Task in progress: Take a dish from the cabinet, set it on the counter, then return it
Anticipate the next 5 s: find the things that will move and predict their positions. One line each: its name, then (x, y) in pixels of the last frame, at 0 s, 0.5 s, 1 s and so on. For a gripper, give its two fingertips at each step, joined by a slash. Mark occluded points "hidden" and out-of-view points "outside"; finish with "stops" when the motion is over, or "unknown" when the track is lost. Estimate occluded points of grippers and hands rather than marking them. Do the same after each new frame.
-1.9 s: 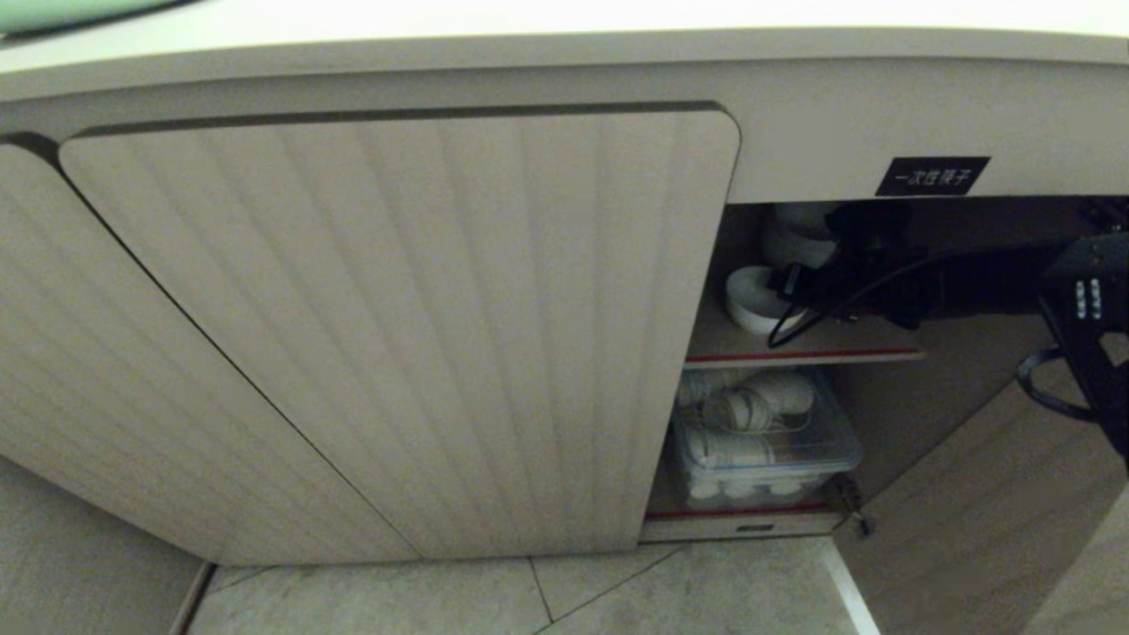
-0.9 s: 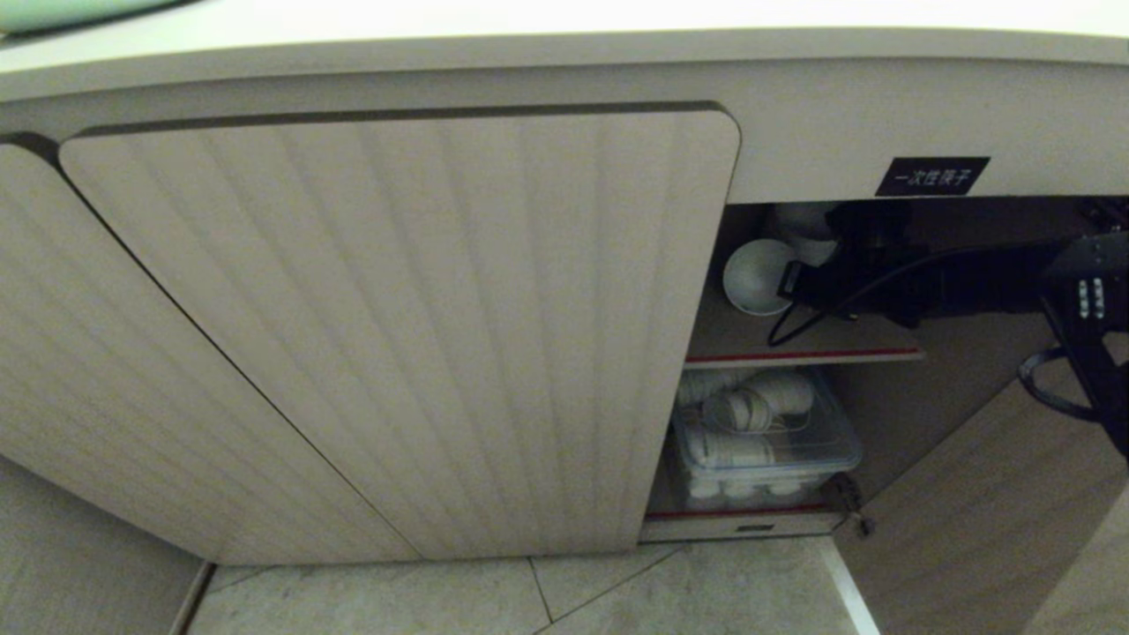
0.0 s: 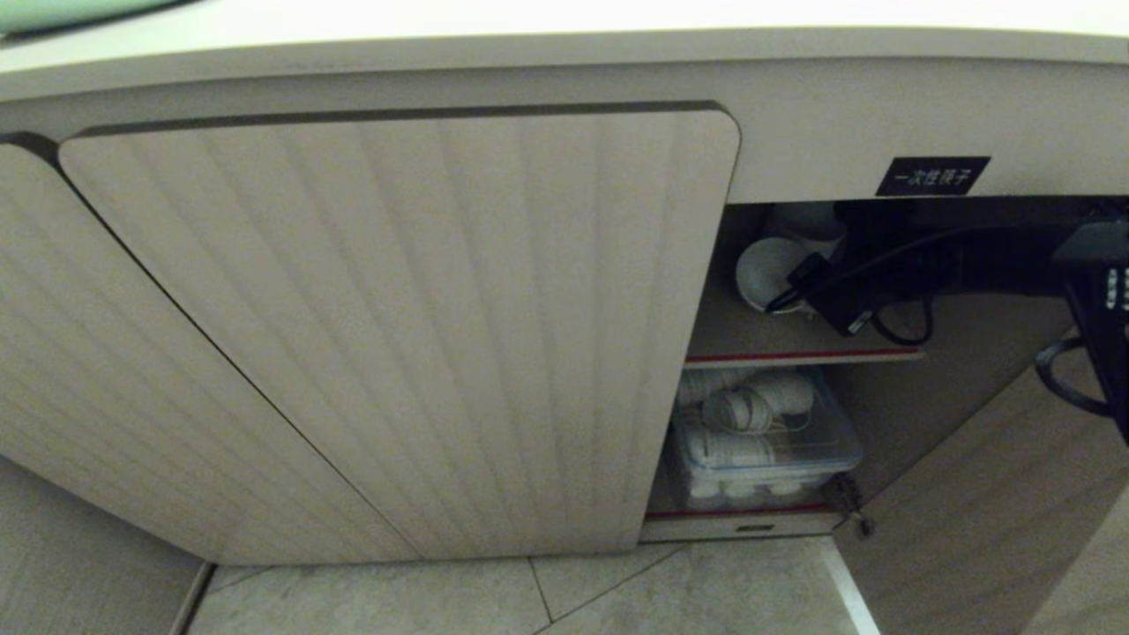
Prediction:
small white bowl: (774, 275) (780, 268) (778, 286) (778, 308) (780, 324) (786, 330) (791, 342) (794, 367) (813, 397) (844, 428) (876, 459)
robot's right gripper: (795, 298)/(799, 302) (795, 293)/(798, 297) (796, 314)/(799, 318) (801, 342)/(805, 346) (804, 350)/(808, 355) (809, 363)/(813, 367) (813, 373)/(818, 377) (818, 397)/(823, 402) (834, 436)/(840, 440) (868, 473)/(875, 478) (917, 507)/(924, 512)

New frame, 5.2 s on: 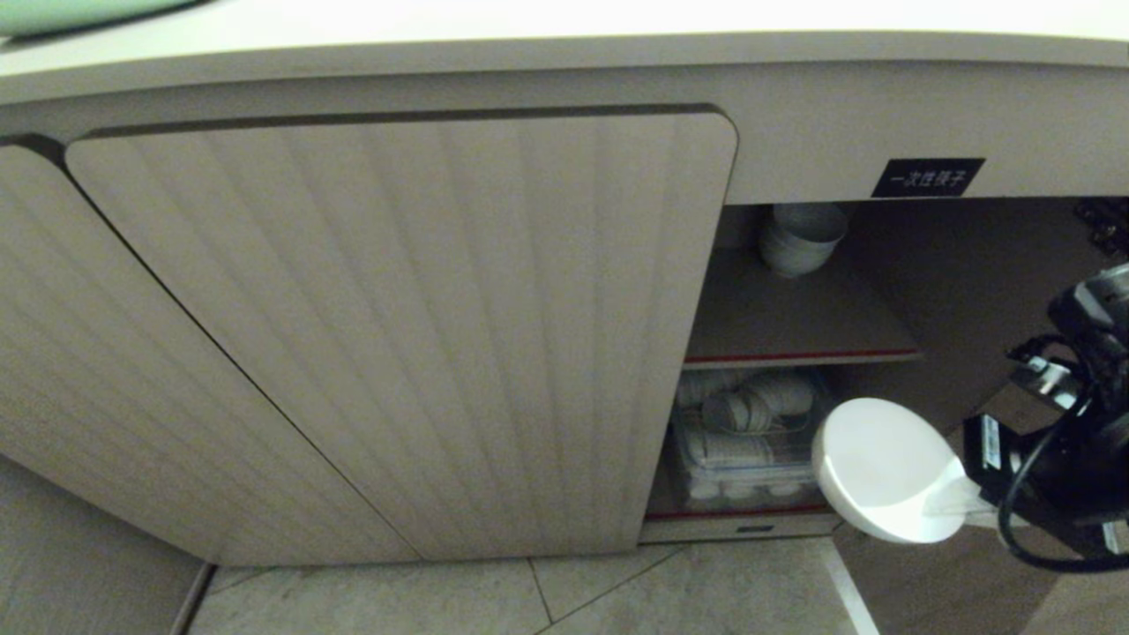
small white bowl: (889, 471) (928, 534) (951, 602) (962, 632) (968, 633) (975, 633) (977, 633) (979, 633) (988, 633) (1002, 633) (1012, 633)
robot's right gripper: (932, 505)/(939, 510) (980, 565)/(988, 568) (994, 619)/(1001, 620) outside outside outside outside outside outside outside outside

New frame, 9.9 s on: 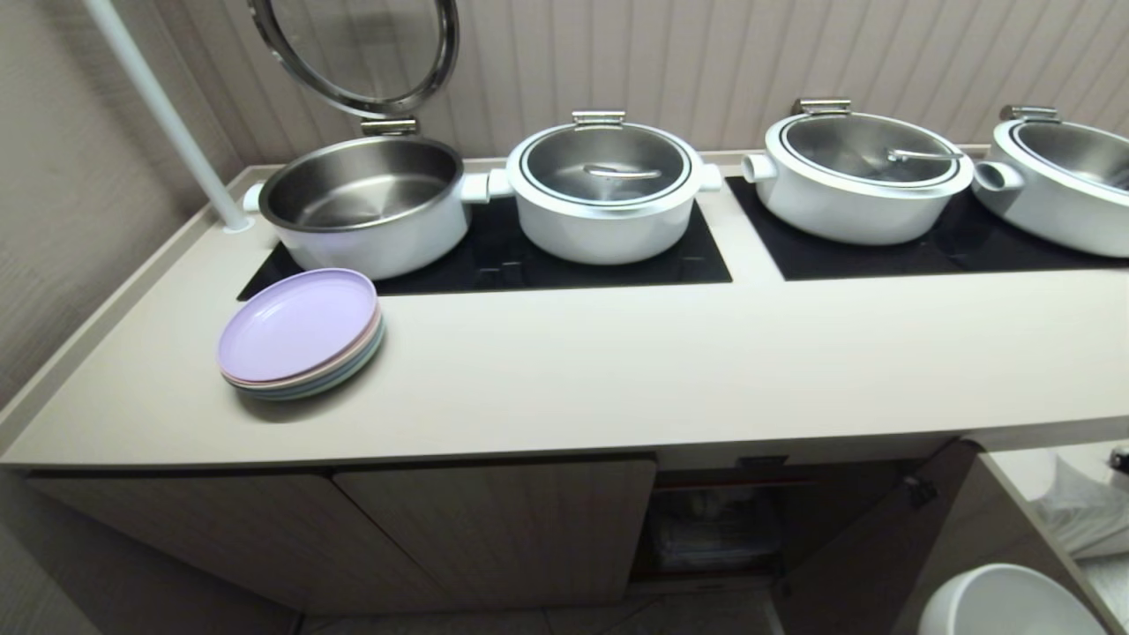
small white bowl: (1018, 633) (996, 579) (981, 493) (970, 420) (957, 386) (940, 363) (895, 354) (875, 353) (872, 358) (870, 362) (866, 367)
robot's right gripper: outside (1045, 594)/(1052, 593) (1034, 508)/(1042, 510) (1014, 446)/(1022, 449) (1011, 406)/(1019, 410) (981, 384)/(988, 386) (929, 368)/(935, 370) (910, 372)/(916, 374) (910, 375)/(916, 377) (910, 384)/(916, 386) (904, 385)/(910, 387)

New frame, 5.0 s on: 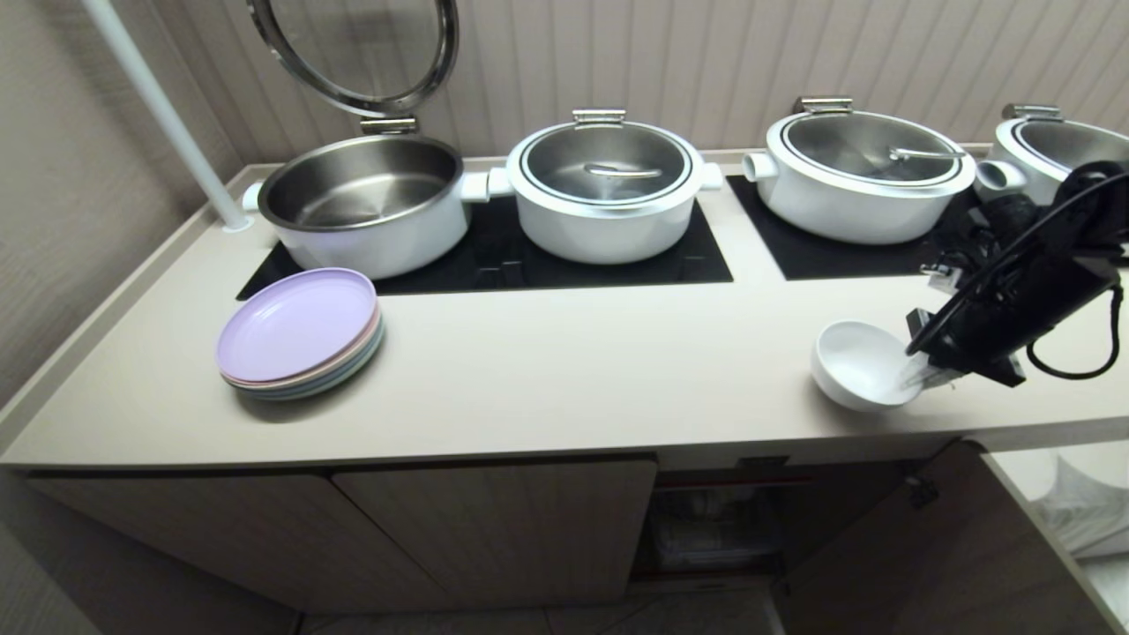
robot's right gripper: (904, 385)/(910, 387) (903, 385)/(908, 387) (901, 382)/(906, 384) (899, 378)/(904, 380) (897, 379)/(903, 381) (897, 379)/(902, 381) (872, 363)/(917, 380) (861, 355)/(925, 380) (857, 344)/(929, 372) (860, 334)/(935, 363) (867, 309)/(943, 343)

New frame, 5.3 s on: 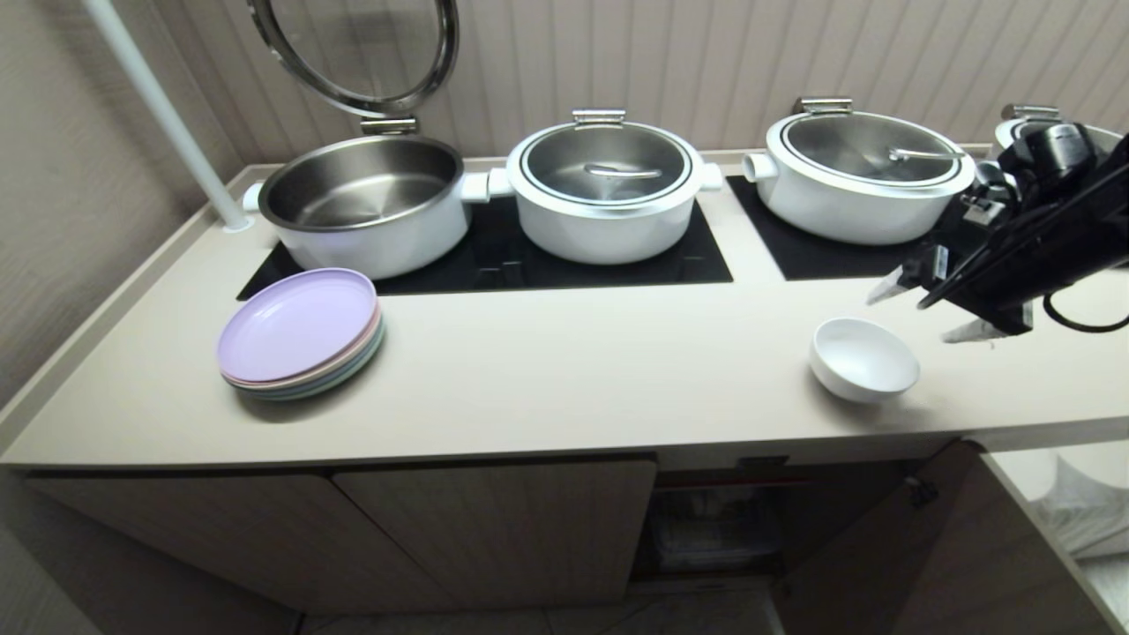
robot's right gripper: (873, 301)/(951, 336) (907, 299)/(965, 325) (982, 300)/(986, 301) (1018, 316)/(1021, 317) (1071, 404)/(1075, 404) outside outside outside outside outside outside

